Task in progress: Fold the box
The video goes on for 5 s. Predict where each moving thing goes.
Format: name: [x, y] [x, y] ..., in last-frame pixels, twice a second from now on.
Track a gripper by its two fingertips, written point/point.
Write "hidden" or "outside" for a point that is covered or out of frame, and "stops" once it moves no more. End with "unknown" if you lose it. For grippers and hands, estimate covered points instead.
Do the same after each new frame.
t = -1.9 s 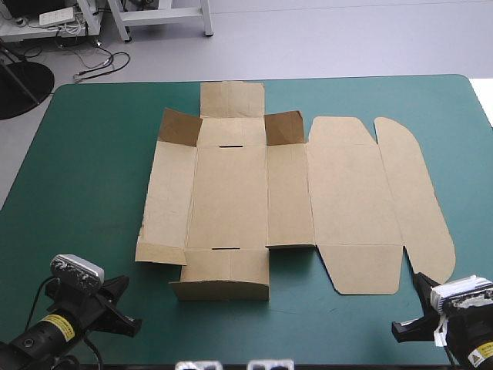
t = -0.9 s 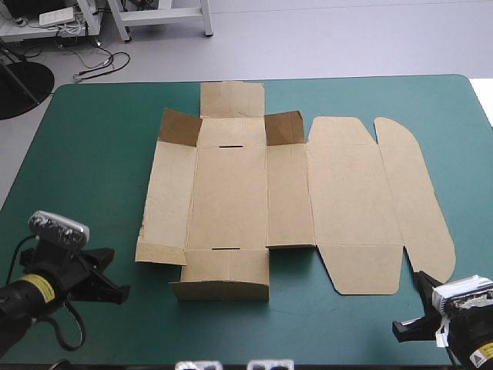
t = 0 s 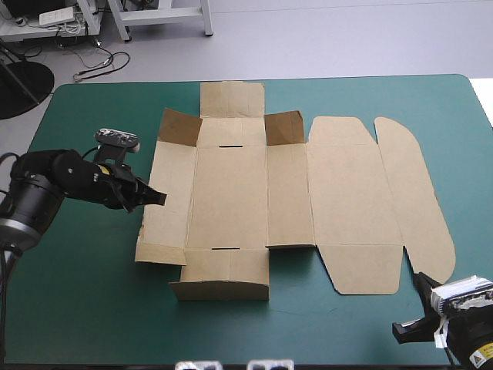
brown cardboard box: [291, 194] [291, 194] [291, 194] [292, 194] [293, 194] [288, 208] [283, 225] [282, 241] [268, 252] [253, 254] [248, 253]
left gripper: [146, 187]/[146, 197] [153, 193]/[144, 205] [169, 201]/[154, 212] [179, 209]/[173, 214] [179, 208]/[176, 212] [195, 177]/[192, 178] [216, 140]/[213, 137] [223, 145]/[222, 140] [219, 164]/[219, 159] [211, 171]/[211, 166] [210, 176]/[210, 172]
right gripper: [414, 276]/[419, 273] [414, 276]/[419, 273] [414, 276]/[419, 273] [414, 276]/[419, 273] [414, 278]/[418, 275] [414, 278]/[418, 275] [414, 277]/[418, 274] [428, 250]/[432, 246] [418, 200]/[420, 195] [384, 142]/[386, 137] [344, 111]/[345, 106]

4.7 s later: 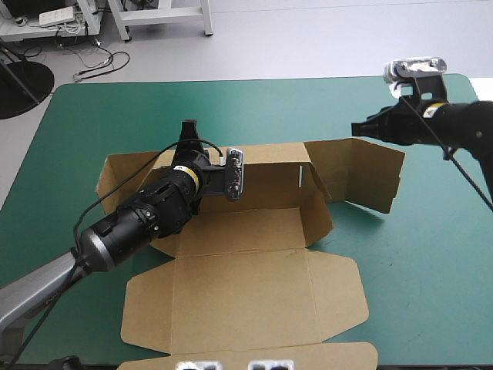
brown cardboard box: [248, 251] [248, 254] [248, 254] [241, 255] [236, 257] [236, 257] [236, 257] [237, 258] [248, 259] [260, 260] [270, 251]
left gripper: [208, 169]/[208, 164] [210, 179]/[210, 174] [213, 180]/[213, 176] [211, 180]/[211, 175] [210, 180]/[210, 175] [210, 180]/[210, 175] [210, 180]/[210, 175] [210, 180]/[210, 175] [215, 178]/[214, 173] [223, 187]/[221, 176] [244, 201]/[241, 164]
right gripper: [368, 122]/[369, 117] [334, 109]/[335, 104] [325, 137]/[325, 132] [333, 158]/[332, 153] [323, 193]/[323, 188] [319, 213]/[319, 208] [309, 222]/[312, 215] [286, 220]/[306, 203] [296, 197]/[316, 191] [307, 185]/[315, 182] [323, 174]/[329, 171]

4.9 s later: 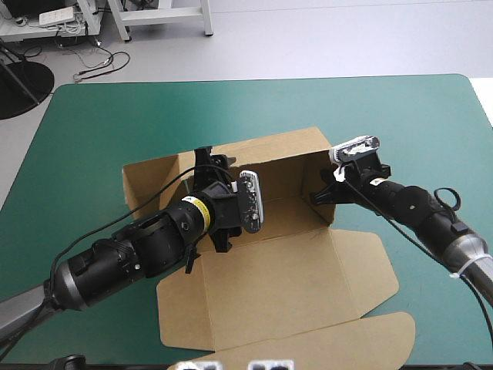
brown cardboard box: [268, 251] [276, 251] [290, 249] [296, 252] [288, 253] [287, 251] [287, 251] [287, 251] [292, 228] [308, 193] [305, 190]
left gripper: [237, 196]/[233, 160] [262, 216]/[261, 176] [192, 171]/[179, 147] [112, 158]/[111, 158] [99, 156]/[99, 160] [97, 154]/[97, 159] [96, 155]/[96, 159] [97, 154]/[97, 159] [95, 151]/[95, 156] [84, 152]/[84, 156] [156, 150]/[156, 153]
right gripper: [320, 174]/[326, 171] [332, 173]/[337, 170] [336, 168]/[342, 166] [346, 171]/[353, 169] [332, 170]/[352, 168] [341, 149]/[356, 150] [334, 178]/[362, 176] [330, 189]/[348, 186] [353, 165]/[359, 163] [399, 138]/[404, 136] [400, 134]/[405, 132]

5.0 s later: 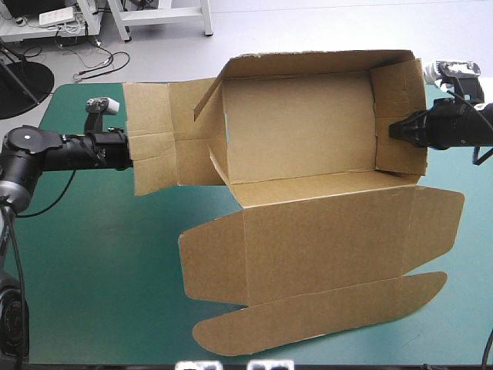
brown cardboard box: [305, 190] [320, 196] [318, 203] [306, 200] [298, 189] [280, 199] [271, 231] [257, 253] [257, 262] [265, 264] [272, 264]
left gripper: [158, 150]/[158, 153] [199, 145]/[199, 150] [220, 143]/[220, 148] [226, 143]/[226, 149] [223, 146]/[223, 152] [216, 141]/[213, 146] [210, 160]/[204, 162] [201, 179]/[195, 179] [197, 193]/[191, 193] [199, 205]/[193, 206] [210, 211]/[184, 210]
right gripper: [400, 134]/[405, 132] [401, 137]/[406, 135] [382, 134]/[387, 131] [363, 128]/[368, 125] [359, 121]/[364, 118] [344, 135]/[350, 134] [335, 166]/[341, 165] [321, 191]/[328, 189] [316, 197]/[322, 196] [317, 200]/[323, 199] [312, 202]/[330, 197]

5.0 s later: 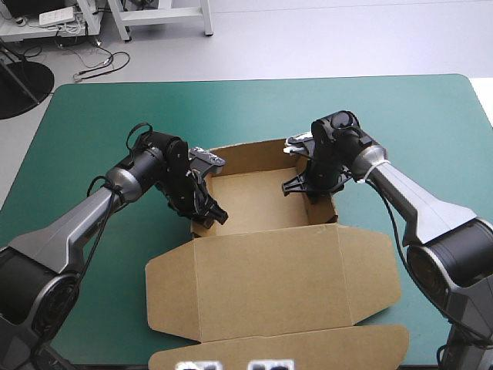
brown cardboard box: [272, 264] [274, 260] [274, 260] [274, 260] [282, 259] [334, 244] [399, 208] [407, 210] [412, 210] stops
left gripper: [210, 211]/[183, 210] [213, 203]/[183, 199] [208, 182]/[185, 183] [141, 165]/[128, 174] [121, 266]/[112, 271] [118, 264]/[111, 268] [112, 260]/[107, 263] [111, 259]/[107, 262] [110, 258]/[107, 261] [116, 258]/[114, 262] [116, 267]/[117, 271]
right gripper: [312, 202]/[330, 197] [294, 202]/[337, 190] [301, 184]/[335, 174] [318, 174]/[344, 165] [313, 190]/[343, 182] [368, 169]/[375, 166] [467, 146]/[476, 144] [474, 142]/[487, 142] [481, 107]/[491, 107] [438, 90]/[445, 83] [389, 185]/[395, 178]

